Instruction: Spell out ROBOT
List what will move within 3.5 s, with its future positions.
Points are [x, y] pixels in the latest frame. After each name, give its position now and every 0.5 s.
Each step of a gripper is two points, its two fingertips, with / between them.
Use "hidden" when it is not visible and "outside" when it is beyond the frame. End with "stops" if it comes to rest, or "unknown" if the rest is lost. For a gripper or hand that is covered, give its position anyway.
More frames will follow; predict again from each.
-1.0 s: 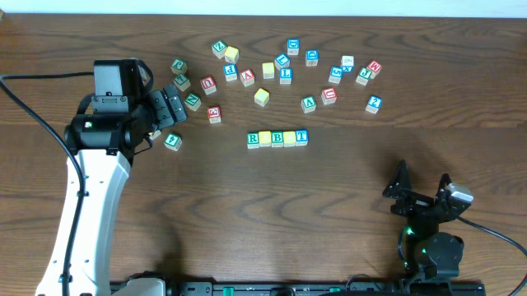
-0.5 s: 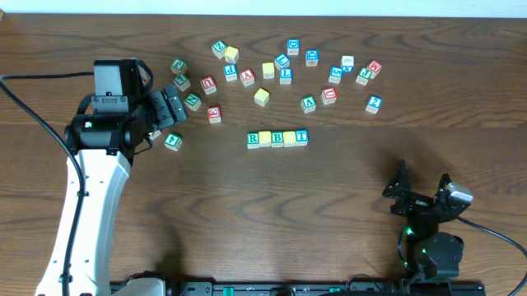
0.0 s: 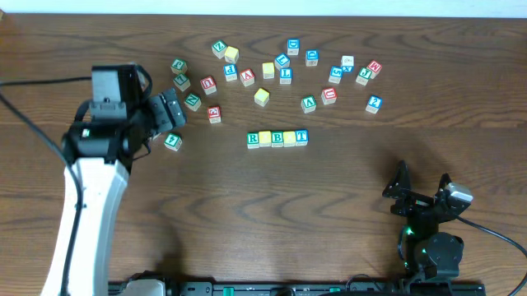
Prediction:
robot's left gripper: [134, 120]/[175, 105] [122, 126]/[170, 124] [133, 160]/[180, 164] [134, 166]/[180, 170] stops

